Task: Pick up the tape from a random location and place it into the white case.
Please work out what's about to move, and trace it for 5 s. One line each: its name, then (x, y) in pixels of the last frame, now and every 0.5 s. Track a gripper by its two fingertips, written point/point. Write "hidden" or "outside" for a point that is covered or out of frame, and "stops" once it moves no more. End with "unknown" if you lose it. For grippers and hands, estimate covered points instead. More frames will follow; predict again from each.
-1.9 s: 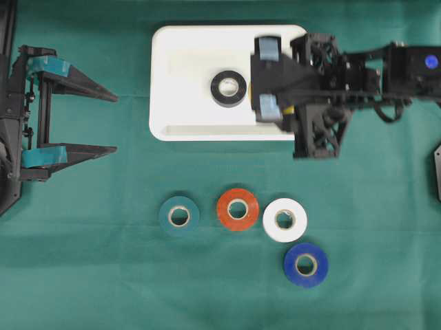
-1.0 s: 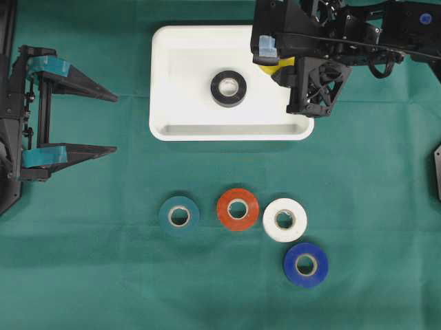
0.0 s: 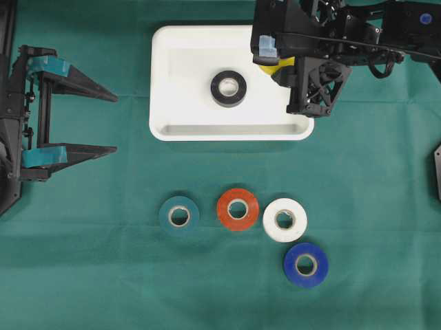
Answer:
yellow tape roll: (282, 53) (282, 53) (277, 59) (271, 77) (271, 85) (271, 85) (271, 88) stops
robot's right gripper: (269, 77)/(273, 57) (269, 77)/(273, 57) (264, 83)/(268, 64) (261, 99)/(265, 82) (260, 106)/(264, 91) (260, 106)/(264, 91) (258, 116)/(267, 81) (259, 116)/(268, 79) (265, 87)/(277, 44) (264, 85)/(276, 42) (249, 147)/(255, 101)

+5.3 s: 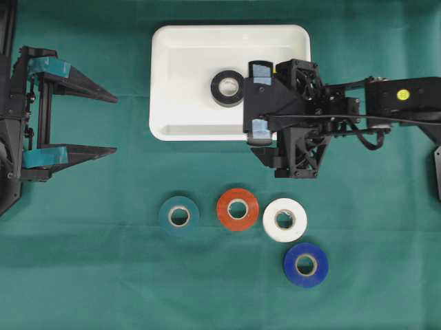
robot's left gripper: (118, 96)/(115, 156) (118, 96)/(115, 156) (118, 96)/(115, 156) (117, 96)/(114, 155) (118, 96)/(115, 156) (118, 100)/(114, 160) (118, 140)/(105, 201) (118, 142)/(104, 203) (135, 148)/(122, 207) (205, 150)/(195, 211) (297, 156)/(290, 220)
robot's right gripper: (249, 153)/(254, 106) (290, 143)/(295, 92) (351, 141)/(353, 87) (372, 157)/(371, 107) stops

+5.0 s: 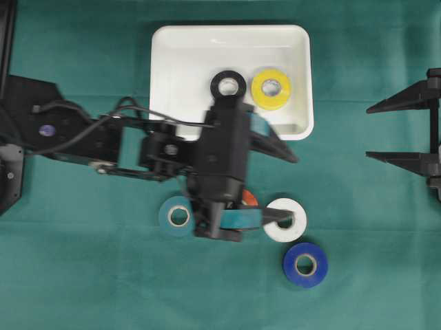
robot's left gripper: (297, 156)/(290, 220) (330, 161)/(323, 225) (315, 169)/(310, 228) (313, 175)/(310, 231) (312, 175)/(309, 231) (312, 175)/(309, 231) (308, 175)/(305, 230) (301, 176)/(299, 225) (295, 183)/(294, 228) (291, 187)/(290, 230) (290, 200)/(290, 216)

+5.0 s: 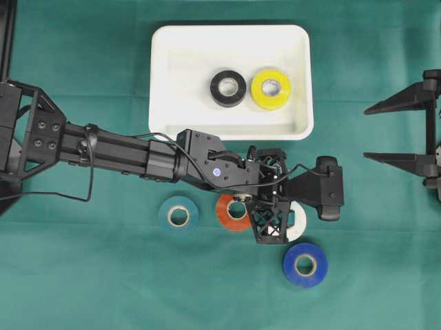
white tape roll: (285, 220) (282, 222) (289, 219) (299, 216) (305, 214) (304, 214) (292, 213) (249, 210) (191, 206) (175, 204) (172, 192)
robot's left gripper: (290, 201)/(290, 214) (288, 204)/(288, 215) (298, 202)/(298, 214) (309, 191)/(309, 205) (311, 188)/(311, 202) (311, 188)/(310, 203) (300, 188)/(300, 202) (263, 185)/(263, 199) (194, 177)/(193, 191) (174, 175)/(173, 189) (175, 172)/(173, 186)

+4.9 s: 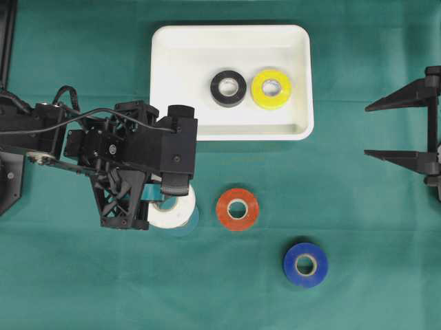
white tape roll: (170, 204) (181, 149) (177, 70) (174, 52) (174, 52) (173, 52) (178, 65) (183, 81) (184, 85) (187, 87) (187, 88)
robot's left gripper: (174, 174)/(173, 188) (180, 117)/(181, 130) (174, 48)/(179, 59) (169, 32)/(175, 43) (169, 32)/(175, 43) (169, 32)/(175, 43) (173, 48)/(178, 58) (175, 67)/(180, 76) (177, 70)/(182, 79) (170, 57)/(189, 91) (168, 42)/(188, 79)

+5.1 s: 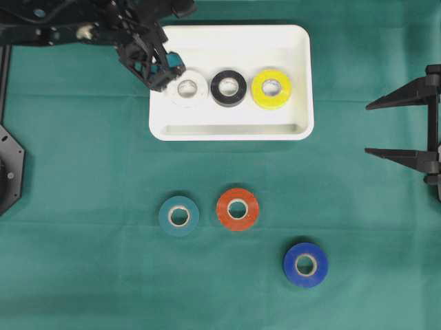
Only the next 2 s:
robot's left gripper: (165, 35)/(186, 73) (160, 29)/(179, 71) (183, 86)/(191, 135) (176, 95)/(182, 145) (141, 90)/(145, 144)

